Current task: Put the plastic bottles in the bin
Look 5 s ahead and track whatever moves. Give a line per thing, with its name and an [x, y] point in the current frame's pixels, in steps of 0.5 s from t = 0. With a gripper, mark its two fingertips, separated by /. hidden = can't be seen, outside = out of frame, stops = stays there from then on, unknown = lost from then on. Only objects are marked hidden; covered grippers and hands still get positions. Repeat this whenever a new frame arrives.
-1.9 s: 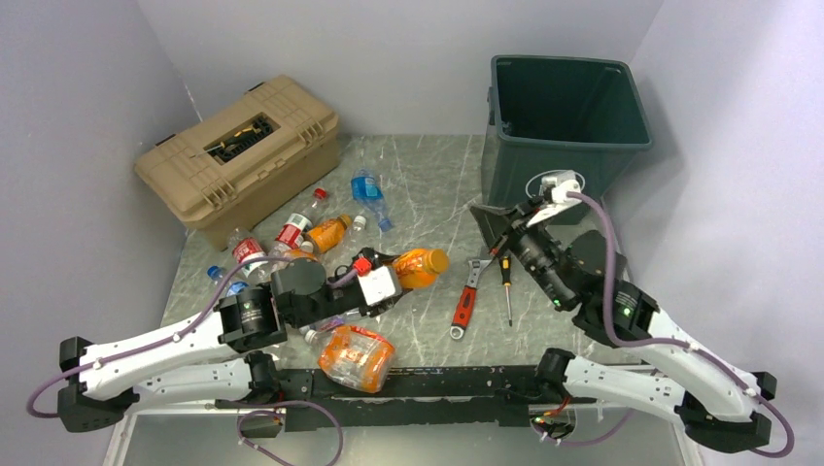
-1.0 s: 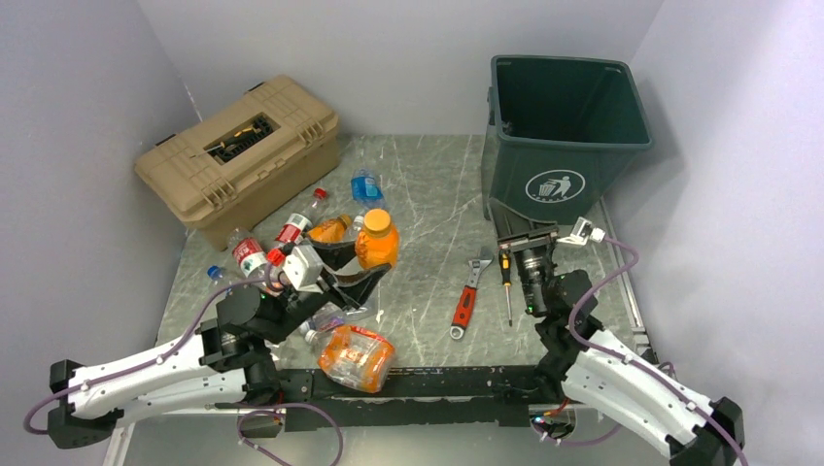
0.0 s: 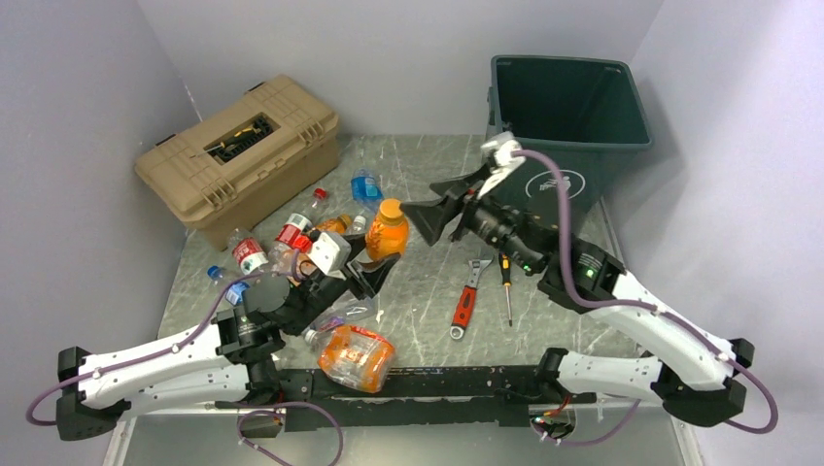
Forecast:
small orange juice bottle: [388, 232] [392, 235] [398, 236] [453, 191] [563, 93] hidden hidden hidden [565, 139] stops
robot's left gripper: [380, 235]/[398, 252] [383, 237]/[402, 254] [386, 240]/[405, 258] [338, 218]/[376, 249] [273, 223]/[315, 246] [290, 227]/[331, 252] [306, 229]/[346, 258] [299, 226]/[341, 251] [287, 223]/[332, 244] [296, 223]/[340, 245] [288, 222]/[333, 243]
robot's right gripper: [402, 202]/[431, 183] [388, 225]/[415, 203] [387, 222]/[401, 211] [434, 169]/[454, 160] [571, 64]/[594, 73] [601, 80]/[618, 90] [580, 85]/[607, 101] [503, 61]/[542, 73] [388, 219]/[419, 205] [383, 257]/[412, 242] [377, 239]/[405, 224]

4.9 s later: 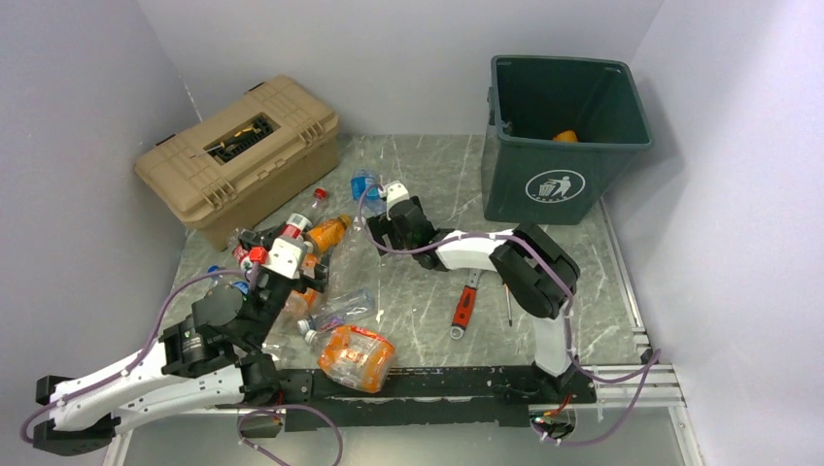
crushed clear bottle with blue label: [369, 196] [367, 194] [373, 199] [393, 208] [406, 222] [409, 242] [412, 261] [413, 261] [422, 257] [434, 261] [435, 261]
robot's left gripper: [288, 222]/[333, 243] [287, 221]/[332, 242] [287, 221]/[332, 243] [285, 220]/[331, 241] [369, 226]/[386, 272] [403, 245]/[397, 290] [417, 254]/[409, 287] [416, 258]/[415, 271] [415, 256]/[418, 266] [437, 272]/[440, 279] [436, 271]/[439, 279]
robot's right gripper: [377, 238]/[406, 224] [369, 231]/[393, 218] [381, 229]/[392, 223] [399, 236]/[411, 229] [443, 273]/[454, 265] [450, 286]/[460, 276] [447, 296]/[455, 285] [444, 297]/[453, 285] [458, 282]/[477, 246] [448, 243]/[466, 212] [427, 225]/[439, 207]

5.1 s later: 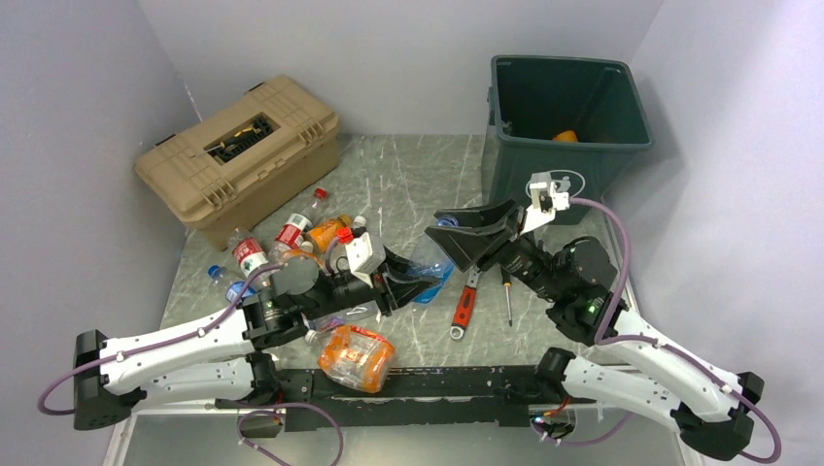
crushed clear bottle with blue label: [435, 261] [450, 242] [538, 115] [573, 64] [587, 106] hidden hidden hidden hidden hidden hidden
robot's left gripper: [436, 271]/[439, 279] [420, 251]/[437, 295] [325, 208]/[362, 248] [341, 221]/[377, 257] [345, 227]/[379, 263] [349, 228]/[382, 263] [342, 226]/[377, 259] [330, 219]/[370, 246] [316, 222]/[358, 244] stops
robot's right gripper: [428, 224]/[436, 210] [437, 214]/[444, 204] [564, 56]/[579, 51] outside/[614, 2] [611, 55]/[626, 59] [583, 60]/[622, 77] [452, 85]/[497, 84] [397, 221]/[438, 211] [411, 279]/[438, 271] [380, 333]/[402, 318] [365, 345]/[384, 331]

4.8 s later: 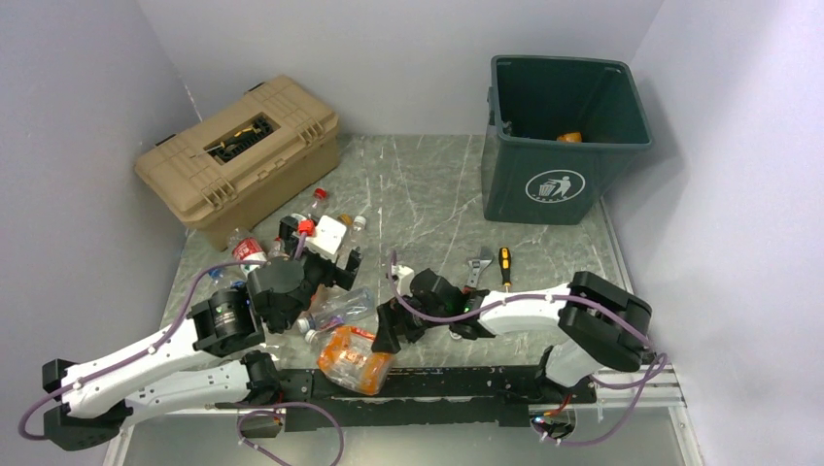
large crushed bottle with orange label: [353, 359] [357, 358] [360, 357] [362, 357] [360, 355] [355, 354] [377, 341] [404, 330] [409, 328] stops
small clear bottle with purple label: [339, 310] [339, 309] [340, 307] [340, 306] [340, 306] [341, 303] [366, 280] [371, 270] stops
robot's left gripper: [316, 224]/[358, 246] [315, 225]/[357, 246] [314, 225]/[356, 247] [315, 225]/[356, 247] [314, 225]/[356, 247] [314, 225]/[356, 247] [314, 225]/[356, 247] [316, 226]/[358, 248] [320, 232]/[362, 251] [345, 299]/[378, 300] [359, 313]/[389, 303]
robot's right gripper: [372, 348]/[392, 333] [363, 340]/[374, 332] [382, 330]/[386, 326] [385, 329]/[403, 314] [369, 336]/[383, 323] [367, 329]/[370, 327] [393, 316]/[394, 316] [405, 315]/[426, 301] [405, 313]/[429, 298] [417, 314]/[438, 304] [417, 318]/[433, 311]

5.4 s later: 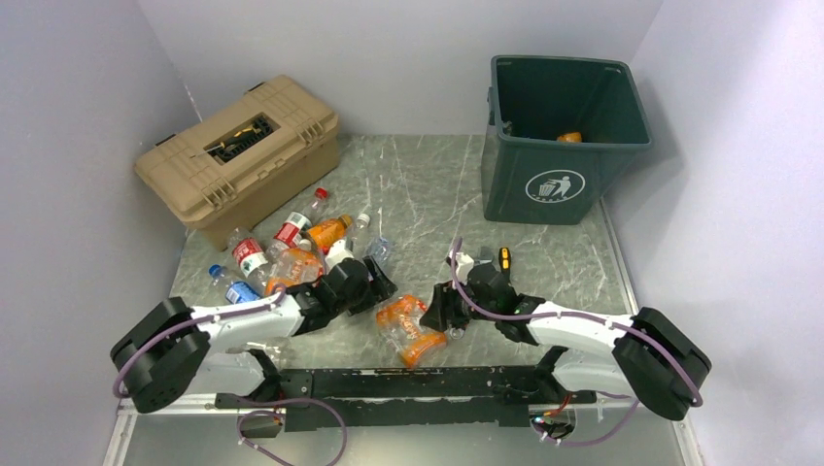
large crushed bottle with orange label: [409, 328] [408, 331] [398, 306] [388, 280] [388, 269] [395, 268] [406, 262] [430, 248] [472, 219] [515, 126] [572, 75]
robot's left gripper: [371, 298]/[395, 287] [384, 293]/[393, 288] [390, 266]/[400, 264] [385, 208]/[396, 215] [391, 213]/[401, 223] [392, 210]/[401, 220] [389, 207]/[398, 217] [374, 199]/[399, 225] [322, 181]/[360, 203] [295, 203]/[335, 218] [294, 204]/[334, 219]
robot's right gripper: [420, 320]/[435, 314] [421, 322]/[435, 315] [418, 308]/[439, 295] [429, 287]/[449, 263] [416, 265]/[433, 234] [393, 278]/[407, 246] [390, 269]/[401, 251] [404, 262]/[412, 250] [460, 230]/[472, 218] [503, 127]/[525, 122] [576, 73]/[595, 79]

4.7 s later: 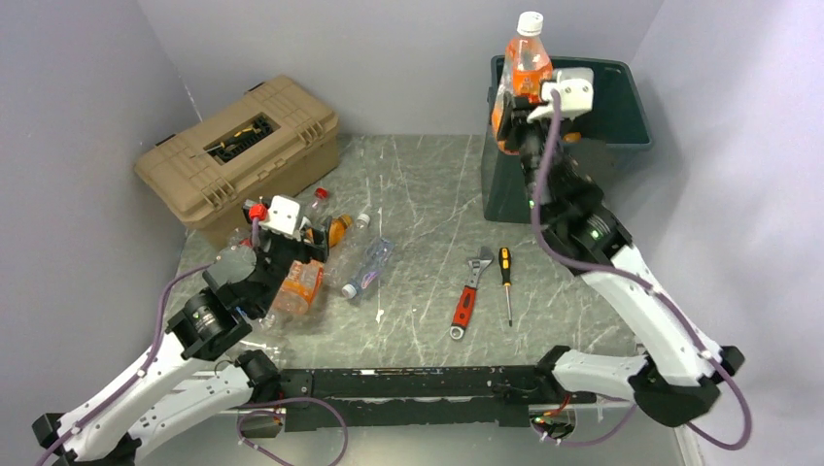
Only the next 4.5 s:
large crushed bottle with orange label: [523, 88] [598, 68] [565, 95] [542, 122] [533, 131] stops
robot's left gripper: [290, 201]/[331, 216] [292, 206]/[332, 221] [308, 210]/[345, 226] [310, 211]/[346, 227] [300, 209]/[341, 223] [301, 209]/[341, 223] [346, 244]/[376, 259] [350, 276]/[376, 293] [351, 269]/[378, 286] [357, 274]/[373, 284]
robot's right gripper: [509, 91]/[531, 90] [587, 66]/[604, 74] [549, 92]/[568, 101] [545, 83]/[573, 99] [470, 122]/[502, 124] [406, 253]/[432, 251] [429, 264]/[455, 265] [452, 269]/[476, 272] stops

